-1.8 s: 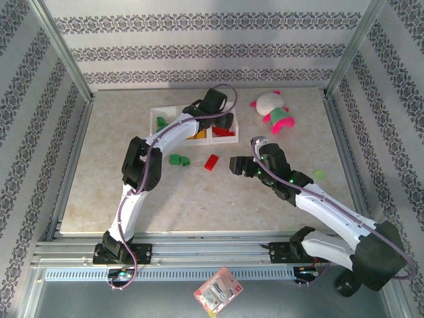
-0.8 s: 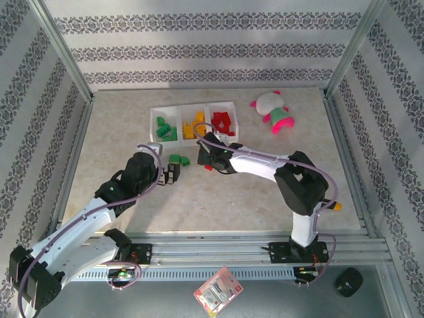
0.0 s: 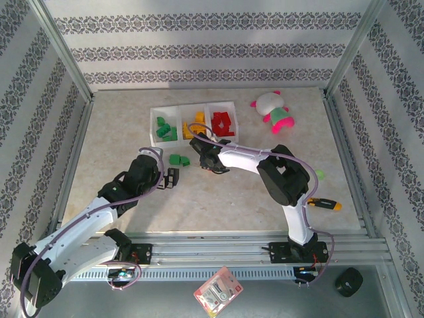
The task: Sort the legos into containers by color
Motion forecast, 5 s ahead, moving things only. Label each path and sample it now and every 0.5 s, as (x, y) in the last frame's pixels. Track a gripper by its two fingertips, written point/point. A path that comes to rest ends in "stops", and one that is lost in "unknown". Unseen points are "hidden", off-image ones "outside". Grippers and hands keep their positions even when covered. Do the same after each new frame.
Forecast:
red lego brick: (211, 162) hidden hidden hidden (227, 120) stops
robot's left gripper: (150, 166)/(174, 170) (180, 167)/(200, 177) (186, 164)/(205, 173) (177, 161)/(199, 167) (176, 166)/(196, 165) (183, 162)/(200, 161) (185, 160)/(194, 160) (187, 157)/(193, 157) (184, 139)/(191, 139) (164, 117)/(170, 116) (165, 119)/(172, 118)
robot's right gripper: (210, 163)/(215, 164) (216, 143)/(221, 144) (221, 120)/(226, 120) (212, 117)/(228, 117) (217, 134)/(235, 132) (224, 141)/(242, 140) (226, 143)/(243, 142) (226, 145)/(243, 144) (207, 161)/(225, 152) (191, 160)/(211, 148) (187, 158)/(206, 145)

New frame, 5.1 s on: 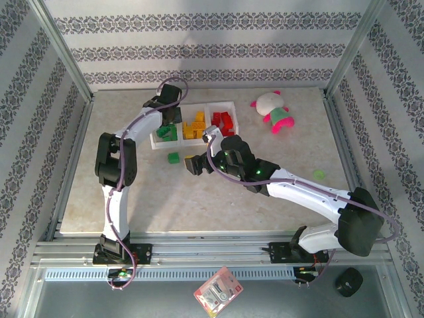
square green lego brick: (174, 158) (174, 158) hidden hidden hidden hidden hidden (167, 125) stops
robot's left gripper: (163, 118)/(174, 117) (150, 125)/(173, 121) (152, 151)/(175, 149) (161, 156)/(178, 153) (167, 158)/(176, 157) (164, 138)/(173, 137) (161, 118)/(170, 117) (155, 117)/(174, 115) (136, 121)/(160, 120) (127, 154)/(151, 156) (124, 148)/(147, 149)
robot's right gripper: (187, 157)/(206, 145) (187, 159)/(206, 146) (186, 162)/(204, 149) (185, 163)/(203, 150) (185, 163)/(203, 150) (184, 163)/(203, 150) (185, 160)/(204, 147) (186, 156)/(205, 144) (211, 141)/(233, 133) (277, 142)/(302, 142) (278, 146)/(300, 148)

